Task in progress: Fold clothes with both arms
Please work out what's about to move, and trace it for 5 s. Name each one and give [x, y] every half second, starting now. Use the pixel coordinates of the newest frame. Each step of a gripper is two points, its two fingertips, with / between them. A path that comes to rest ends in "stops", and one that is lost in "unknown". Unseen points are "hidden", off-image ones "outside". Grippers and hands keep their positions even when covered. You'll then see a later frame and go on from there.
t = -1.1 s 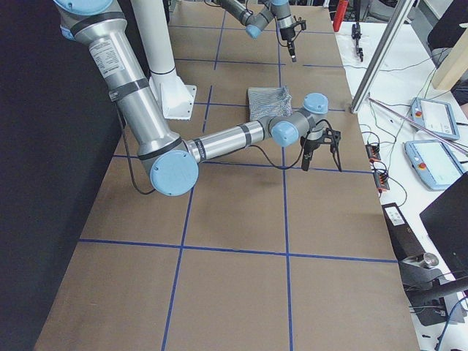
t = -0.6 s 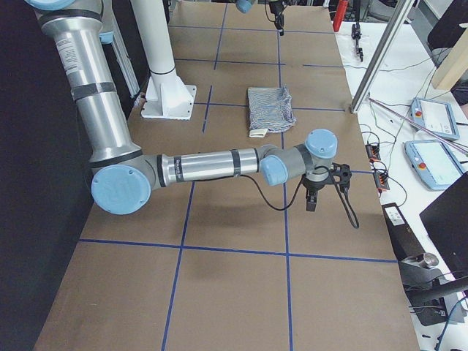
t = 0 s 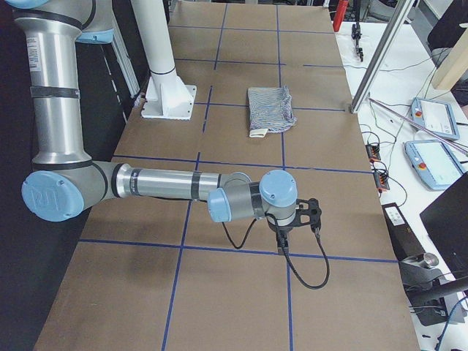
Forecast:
robot's right gripper: [282, 221]/[283, 248] [271, 222]/[274, 248] [269, 222]/[273, 247] [265, 225]/[270, 250] [266, 224]/[271, 250] [264, 226]/[269, 252] [265, 226]/[269, 253] [267, 226]/[273, 252] stops

